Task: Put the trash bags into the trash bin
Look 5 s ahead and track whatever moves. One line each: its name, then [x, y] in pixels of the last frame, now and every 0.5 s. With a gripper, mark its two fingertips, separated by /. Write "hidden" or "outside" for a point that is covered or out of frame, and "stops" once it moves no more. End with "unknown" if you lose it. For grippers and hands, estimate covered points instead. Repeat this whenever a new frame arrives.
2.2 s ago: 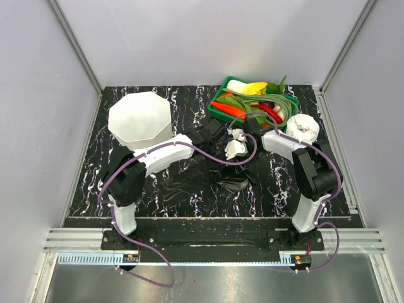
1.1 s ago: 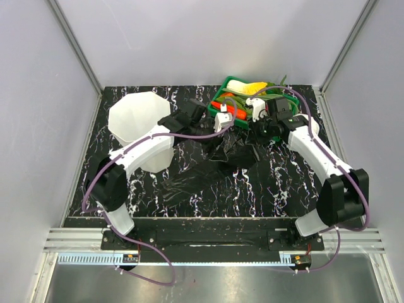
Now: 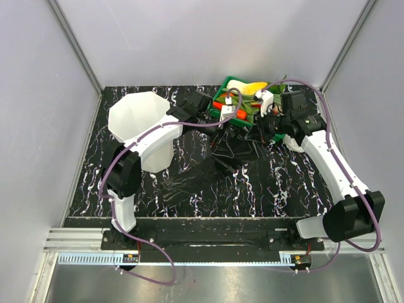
unrolled black trash bag: [211, 166] [211, 166] [211, 166] [208, 169] [204, 174] [203, 171] [203, 166] [204, 159] [206, 150] [215, 144] [219, 139]
black trash bag roll: [255, 149] [256, 149] [258, 148] [259, 148] [264, 146] [266, 153] [267, 163] [268, 167] stops
robot's left gripper: [235, 143]/[234, 156] [236, 150]/[235, 154] [236, 152]/[236, 152] [238, 145]/[238, 145] [235, 157]/[235, 157] [230, 167]/[230, 167] [231, 129]/[231, 129] [231, 131]/[231, 131] [235, 114]/[235, 114] [242, 111]/[242, 111] [244, 108]/[245, 111]
robot's right gripper: [247, 137]/[248, 136] [247, 137]/[248, 136] [253, 134]/[253, 134] [257, 135]/[257, 135] [260, 136]/[260, 136] [275, 134]/[276, 134] [270, 157]/[270, 157] [261, 161]/[272, 156] [253, 139]/[265, 132] [240, 140]/[249, 132] [237, 126]/[237, 126]

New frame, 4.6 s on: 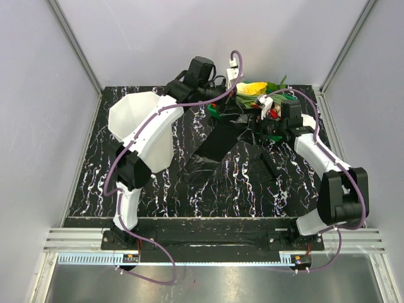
unrolled black trash bag: [216, 144] [220, 138] [234, 150] [237, 155] [237, 155] [237, 155] [238, 152] [241, 146] [241, 143] [240, 143] [242, 147]
robot's left gripper: [243, 112]/[243, 112] [242, 101]/[247, 113] [212, 123]/[219, 137] [204, 155]/[207, 174] [197, 164]/[197, 181] [197, 173]/[197, 175] [215, 160]/[215, 160] [226, 142]/[226, 142] [227, 142]/[227, 142] [229, 140]/[230, 148] [212, 115]/[217, 137]
robot's right gripper: [239, 138]/[247, 130] [239, 126]/[239, 126] [261, 137]/[261, 137] [268, 145]/[283, 140] [270, 146]/[285, 141] [270, 149]/[284, 144] [255, 154]/[267, 147] [249, 143]/[259, 130] [238, 151]/[246, 137] [236, 140]/[236, 140] [238, 143]/[238, 143]

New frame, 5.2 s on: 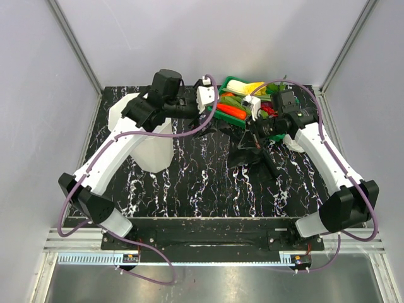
robot's left gripper: [212, 106]/[217, 130] [221, 118]/[218, 142] [230, 137]/[229, 140] [230, 141]/[230, 141] [235, 141]/[235, 141] [225, 130]/[225, 146] [214, 120]/[215, 138] [221, 135]/[221, 136] [222, 138]/[222, 138] [222, 133]/[222, 133] [223, 135]/[223, 135]
robot's right gripper: [238, 147]/[238, 147] [240, 151]/[240, 151] [241, 152]/[241, 152] [241, 151]/[247, 142] [239, 139]/[239, 139] [238, 142]/[238, 142] [242, 145]/[242, 145] [241, 144]/[241, 144] [242, 142]/[251, 131] [234, 142]/[243, 130] [226, 139]/[233, 129]

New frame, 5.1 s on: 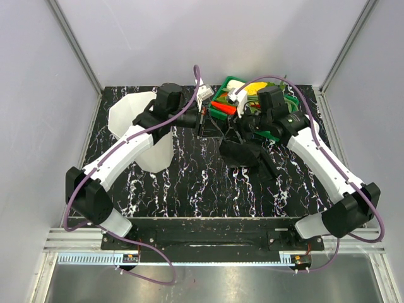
unrolled black trash bag: [242, 153] [241, 151] [241, 150] [241, 151] [242, 153] [241, 152] [241, 151] [243, 150] [245, 149] [246, 147] [243, 144]
robot's left gripper: [224, 135]/[224, 135] [225, 135]/[225, 135] [224, 133]/[224, 133] [225, 140]/[225, 140] [227, 140]/[227, 140] [226, 144]/[226, 144] [225, 147]/[225, 147] [225, 145]/[223, 151] [216, 131]/[213, 149] [218, 138]/[217, 154] [227, 140]/[228, 157]
robot's right gripper: [224, 138]/[228, 132] [226, 134]/[226, 134] [227, 142]/[237, 127] [225, 142]/[232, 129] [227, 138]/[227, 138] [229, 143]/[237, 127] [230, 146]/[237, 130] [235, 135]/[235, 135] [238, 137]/[238, 137] [235, 137]/[235, 137] [234, 131]/[234, 131]

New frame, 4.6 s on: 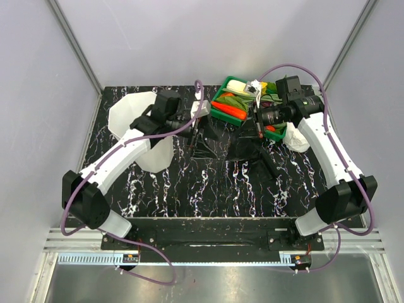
unrolled black trash bag: [245, 146] [242, 143] [240, 141] [238, 140] [239, 143] [240, 143] [240, 143] [240, 144] [240, 145] [241, 145] [242, 148]
robot's left gripper: [220, 139]/[218, 156] [227, 141]/[228, 156] [228, 151]/[228, 151] [223, 140]/[223, 140] [226, 138]/[226, 138] [228, 141]/[228, 141] [229, 142]/[229, 142] [230, 143]/[230, 143] [230, 146]/[230, 146] [230, 145]/[230, 147] [224, 138]/[227, 146]
robot's right gripper: [235, 136]/[235, 136] [234, 131]/[234, 131] [235, 130]/[235, 130] [238, 136]/[244, 127] [232, 139]/[236, 131] [228, 135]/[231, 130] [227, 134]/[229, 131] [227, 135]/[228, 133] [226, 135]/[226, 135] [228, 134]/[228, 134] [236, 129]/[236, 129]

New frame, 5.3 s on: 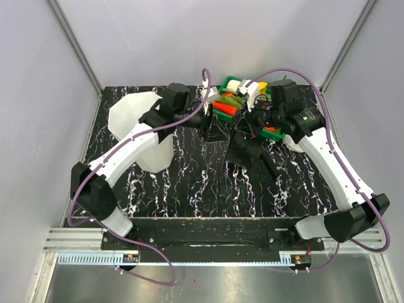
unrolled black trash bag: [244, 151] [243, 151] [242, 150] [241, 149] [240, 144] [238, 129] [228, 118] [219, 117] [214, 124] [214, 127] [214, 128]
robot's left gripper: [225, 131]/[229, 139] [233, 124]/[236, 129] [230, 124]/[234, 129] [232, 128]/[232, 128] [222, 120]/[222, 120] [211, 112]/[211, 112] [201, 102]/[201, 102] [200, 98]/[200, 98] [205, 98]/[205, 98] [207, 103]/[207, 103] [208, 103]/[208, 103]
robot's right gripper: [235, 128]/[235, 128] [233, 126]/[233, 126] [233, 125]/[233, 125] [233, 125]/[233, 125] [240, 126]/[240, 126] [250, 122]/[250, 122] [264, 114]/[264, 114] [258, 105]/[258, 105] [257, 118]/[257, 118] [254, 119]/[256, 117] [246, 137]/[255, 127]

